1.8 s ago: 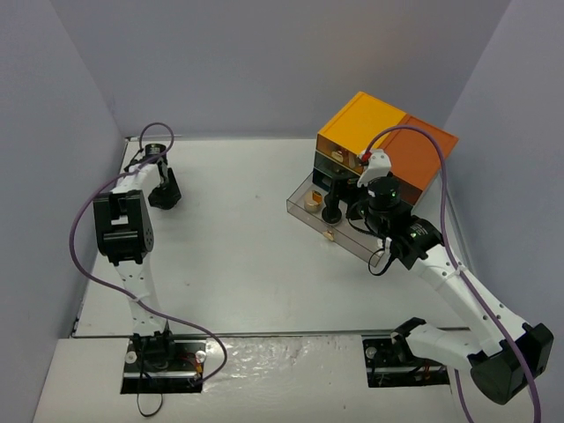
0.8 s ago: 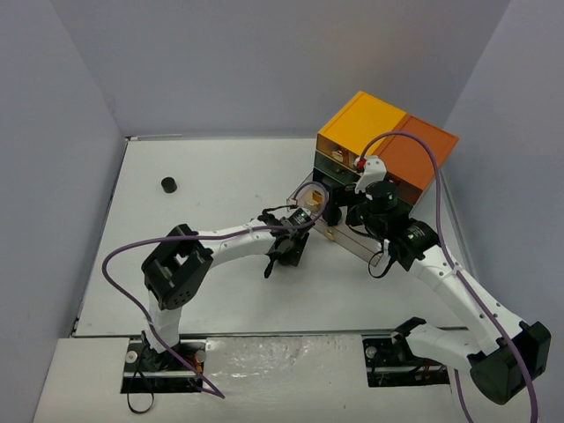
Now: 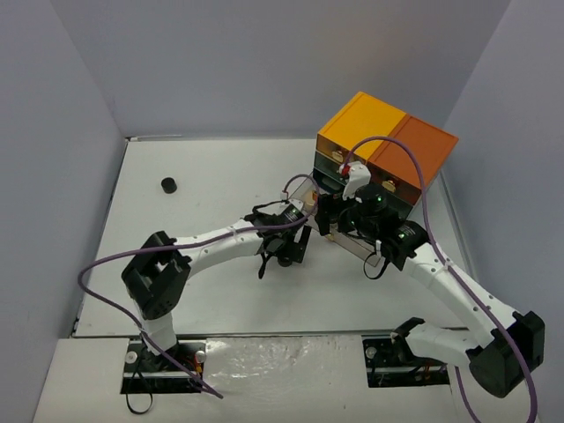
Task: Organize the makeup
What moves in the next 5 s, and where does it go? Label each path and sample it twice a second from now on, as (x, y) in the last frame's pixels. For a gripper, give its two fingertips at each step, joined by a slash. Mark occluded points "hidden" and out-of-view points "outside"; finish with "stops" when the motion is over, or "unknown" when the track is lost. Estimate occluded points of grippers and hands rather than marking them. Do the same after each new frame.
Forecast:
small black round jar: (285, 259) (285, 259) (285, 259) (305, 248) (328, 235) (345, 226) stops
small black round jar: (168, 185) (168, 185) (168, 185) (168, 185) (168, 185) (168, 185) (168, 185) (168, 185) (168, 185) (173, 194) (190, 213)
robot's left gripper: (268, 247)/(296, 255) (187, 225)/(218, 220) (144, 233)/(178, 225) (146, 238)/(179, 231) (147, 238)/(180, 231) (147, 239)/(180, 231) (149, 240)/(182, 233) (148, 207)/(177, 197) (156, 190)/(182, 181) (168, 188)/(177, 185) (196, 211)/(207, 209)
robot's right gripper: (315, 218)/(344, 209) (277, 260)/(301, 242) (274, 267)/(294, 253) (280, 261)/(290, 255) (329, 211)/(342, 210) (341, 226)/(353, 227) (337, 221)/(361, 225) (335, 191)/(366, 190) (337, 197)/(367, 191) (337, 201)/(368, 195) (333, 204)/(362, 198)

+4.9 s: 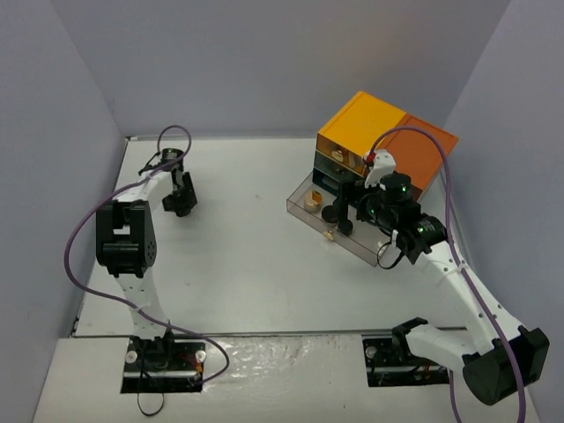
small black round jar: (182, 209) (220, 228) (257, 246) (285, 260) (285, 260) (285, 260) (317, 248) (352, 236) (364, 234) hidden hidden
robot's left gripper: (182, 210)/(193, 207) (274, 251)/(285, 254) (277, 255)/(296, 261) (242, 226)/(272, 228) (149, 229)/(181, 219) (142, 242)/(174, 232) (143, 241)/(175, 231) stops
robot's right gripper: (333, 204)/(363, 197) (329, 207)/(358, 200) (321, 216)/(350, 207) (304, 231)/(330, 216) (271, 268)/(290, 248) (272, 270)/(289, 256) (283, 262)/(292, 255) (343, 215)/(356, 216) (361, 237)/(372, 241) (355, 229)/(379, 236) (306, 212)/(333, 204)

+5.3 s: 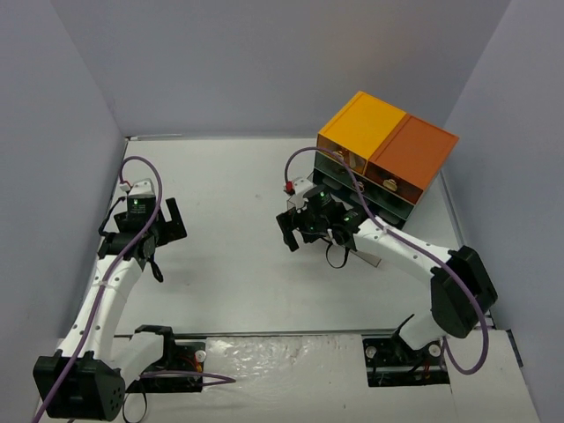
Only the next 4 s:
clear wide drawer with gold handle: (340, 220) (341, 219) (353, 207) (356, 203) stops
robot's left gripper: (146, 239)/(178, 230) (146, 239)/(178, 229) (146, 239)/(178, 229) (146, 239)/(178, 229) (145, 238)/(177, 229) (145, 238)/(177, 229) (135, 225)/(170, 215) (103, 218)/(144, 207) (95, 232)/(137, 220)
robot's right gripper: (286, 241)/(309, 226) (299, 240)/(322, 226) (324, 224)/(350, 213) (329, 220)/(355, 210) (337, 212)/(363, 202) (337, 204)/(365, 195) (356, 186)/(392, 182) (419, 208)/(461, 209) (441, 224)/(484, 226)

